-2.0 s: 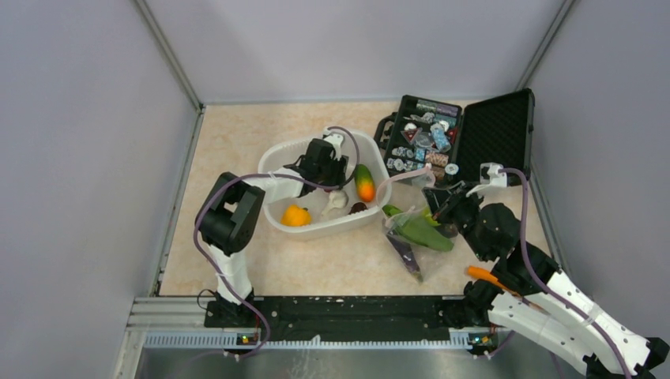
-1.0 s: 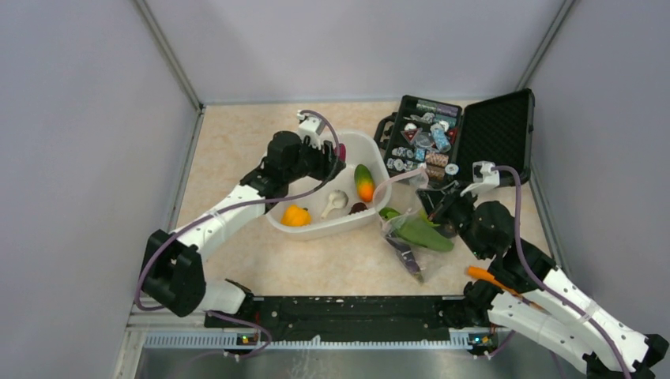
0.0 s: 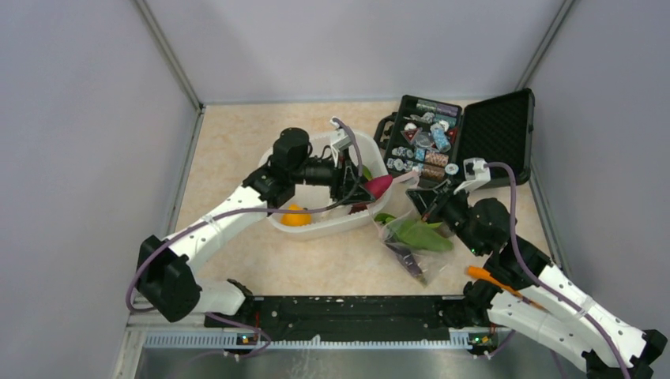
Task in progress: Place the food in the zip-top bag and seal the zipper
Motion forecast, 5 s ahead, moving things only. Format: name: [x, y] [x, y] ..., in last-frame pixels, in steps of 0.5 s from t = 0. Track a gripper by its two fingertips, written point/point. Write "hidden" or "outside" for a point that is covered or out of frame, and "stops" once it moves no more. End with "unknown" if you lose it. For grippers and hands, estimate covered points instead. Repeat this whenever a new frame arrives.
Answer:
clear zip-top bag: [416, 224] [415, 226] [414, 224] [414, 221] [409, 220] [405, 221] [406, 219] [407, 212] [409, 208] [413, 214] [412, 217]
magenta sweet potato: [377, 187] [392, 195] [396, 200] [398, 205] [396, 208] [392, 211] [396, 209] [404, 202] [411, 199] [415, 205] [414, 208]
green leafy vegetable: [421, 235] [420, 235] [418, 233] [416, 230] [412, 230] [409, 233] [410, 231] [408, 224] [409, 222] [414, 228] [415, 231]
purple eggplant: [405, 258] [405, 260] [404, 257] [403, 254] [397, 252] [392, 253] [394, 250] [394, 243] [396, 240] [402, 247] [404, 250]
robot's left gripper: [373, 187]/[376, 198] [388, 194]/[394, 204] [393, 193]/[400, 201] [390, 181]/[402, 195] [350, 159]/[374, 177] [366, 177]/[383, 195] [374, 192]/[375, 193] [387, 180]/[387, 180] [375, 165]/[385, 174] [327, 142]/[352, 149] [321, 162]/[345, 160]
robot's right gripper: [408, 189]/[408, 189] [405, 190]/[405, 190] [413, 186]/[413, 186] [416, 186]/[416, 186] [434, 183]/[434, 183] [414, 187]/[414, 187] [414, 188]/[414, 188] [425, 182]/[425, 182] [437, 182]/[437, 182] [433, 183]/[433, 183] [427, 182]/[427, 182]

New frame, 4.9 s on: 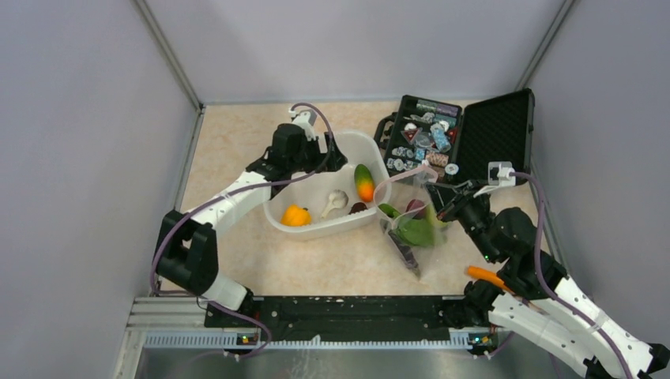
green and orange mango: [364, 183] [365, 183] [365, 182] [366, 183] [366, 185] [362, 192] [358, 196] [358, 197] [353, 197] [344, 195] [334, 189]
small dark brown fruit: [358, 208] [357, 207] [357, 206] [357, 206] [357, 206] [352, 209] [347, 211] [344, 211] [338, 212] [332, 213] [331, 213]
robot's left gripper: [321, 161]/[345, 159] [331, 167]/[352, 165] [342, 167]/[362, 166] [346, 166]/[366, 165] [345, 165]/[365, 164] [351, 176]/[364, 176] [349, 173]/[353, 173] [349, 177]/[370, 182] [351, 190]/[364, 193] [342, 179]/[356, 181] [332, 167]/[346, 169]

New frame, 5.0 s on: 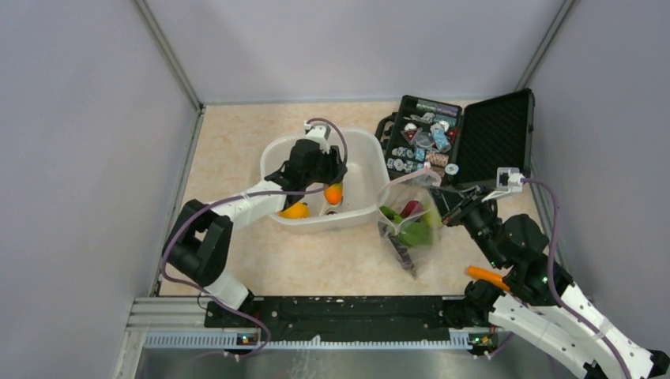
clear zip-top bag: [409, 217] [409, 217] [407, 219] [404, 221] [396, 222] [398, 221] [399, 220] [399, 220] [403, 221] [412, 218] [404, 217]
magenta sweet potato: [411, 209] [411, 210] [408, 210] [405, 212] [393, 215] [392, 215] [394, 214] hidden hidden hidden hidden
green and orange mango: [334, 188] [333, 182] [350, 176] [370, 175] [389, 185] [399, 202] [401, 205] [400, 208] [404, 213] [411, 220] [407, 219]
green leafy vegetable: [412, 231] [412, 232] [411, 232] [409, 233] [401, 233] [403, 233] [404, 231] [404, 231] [406, 235] [408, 242] [397, 240]
purple eggplant: [400, 248] [400, 249] [399, 250] [398, 252] [388, 251] [391, 249] [392, 251] [392, 251] [393, 252] [393, 252] [386, 254]
round lime-green fruit: [430, 218] [430, 218] [427, 219] [423, 220] [412, 221] [413, 220] [416, 219] [419, 219] [425, 224] [436, 235] [429, 231]
slim green pepper: [392, 215] [391, 215] [387, 215] [383, 218] [377, 220] [380, 221] [380, 220] stops
robot's left gripper: [332, 167]/[346, 169] [329, 154]/[342, 156] [356, 147]/[365, 156] [379, 147]/[387, 159] [397, 160]/[407, 170] [391, 158]/[410, 179] [362, 151]/[386, 170] [357, 189]/[372, 201] [373, 188]/[373, 188] [391, 172]/[391, 172] [361, 178]/[361, 178]
robot's right gripper: [430, 185]/[430, 185] [430, 185]/[430, 185] [422, 185]/[422, 185] [415, 186]/[415, 186] [412, 185]/[412, 185] [416, 184]/[416, 184] [416, 183]/[416, 183] [408, 184]/[408, 184] [401, 187]/[401, 187] [415, 191]/[415, 191] [394, 190]/[394, 190]

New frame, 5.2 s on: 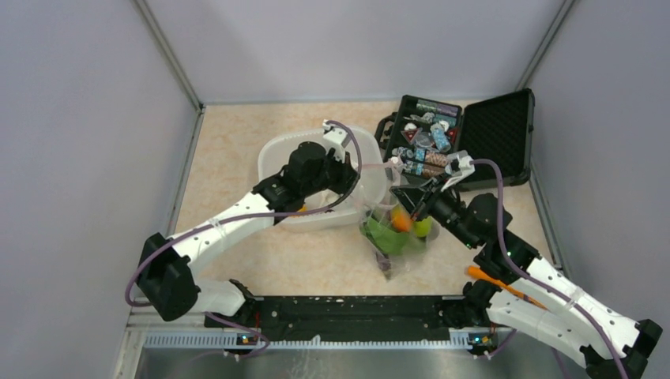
purple eggplant: [381, 255] [375, 254] [379, 246] [391, 252] [392, 252] [392, 252] [393, 253] [394, 253] [395, 253] stops
robot's left gripper: [359, 175]/[359, 175] [361, 173]/[361, 173] [372, 160]/[384, 169] [339, 155]/[364, 169] [327, 153]/[354, 164] [328, 152]/[354, 164] [340, 177]/[361, 193] [357, 200]/[376, 219] [371, 199]/[386, 212] [374, 204]/[388, 216] [377, 208]/[379, 210]
robot's right gripper: [392, 186]/[392, 186] [395, 188]/[395, 188] [414, 183]/[414, 183] [403, 180]/[403, 180] [406, 179]/[406, 179] [406, 179]/[406, 179] [409, 179]/[409, 179] [405, 176]/[405, 176] [405, 175]/[405, 175] [404, 170]/[404, 170] [404, 169]/[404, 169]

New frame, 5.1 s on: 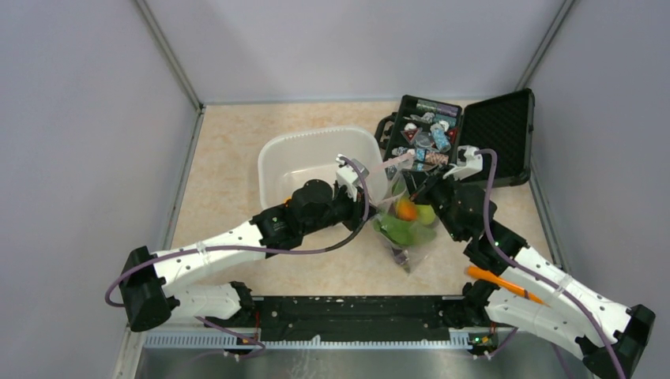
clear zip-top bag: [404, 210] [405, 206] [403, 204] [398, 207] [392, 210] [385, 215] [378, 220] [375, 219] [373, 224] [371, 229] [371, 231]
green and orange mango: [404, 204] [409, 202] [410, 203] [405, 207] [400, 211] [394, 216] [388, 221] [386, 226] [385, 230] [384, 235] [385, 237]
green leafy vegetable: [399, 230] [400, 228] [397, 228] [389, 231] [382, 234] [373, 237] [364, 240] [359, 242] [355, 246] stops
purple eggplant: [399, 251] [396, 246] [390, 243] [381, 245] [371, 246] [361, 247] [352, 248] [347, 246] stops
round lime-green fruit: [424, 215] [428, 213] [427, 215] [421, 222] [415, 229] [406, 237] [398, 245] [395, 250] [393, 253] stops
slim green pepper: [388, 217] [393, 212] [393, 209] [386, 210] [379, 211] [373, 215] [367, 219] [362, 222] [360, 225] [359, 229] [359, 230]
robot's left gripper: [378, 209]/[379, 210] [376, 201]/[376, 201] [367, 194]/[367, 194] [361, 192]/[361, 192] [356, 192]/[356, 192] [346, 186]/[346, 186] [342, 186]/[342, 186] [338, 187]/[338, 187] [322, 173]/[342, 195] [369, 149]/[379, 185] [398, 167]/[403, 200]
robot's right gripper: [404, 169]/[404, 169] [395, 171]/[409, 169] [416, 162]/[433, 155] [444, 147]/[455, 144] [424, 167]/[431, 157] [412, 181]/[417, 169] [411, 185]/[413, 178] [412, 182]/[412, 182] [411, 188]/[411, 188] [406, 196]/[406, 196] [407, 201]/[407, 201]

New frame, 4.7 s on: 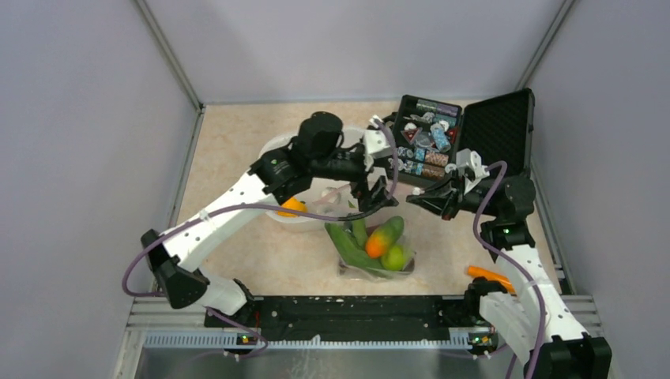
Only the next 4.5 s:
robot's left gripper: [391, 167]/[398, 201] [392, 173]/[396, 203] [387, 190]/[390, 204] [389, 196]/[389, 196] [389, 196]/[389, 196] [398, 182]/[400, 197] [416, 189]/[416, 203] [420, 184]/[421, 196] [418, 194]/[418, 199] [418, 194]/[418, 197]

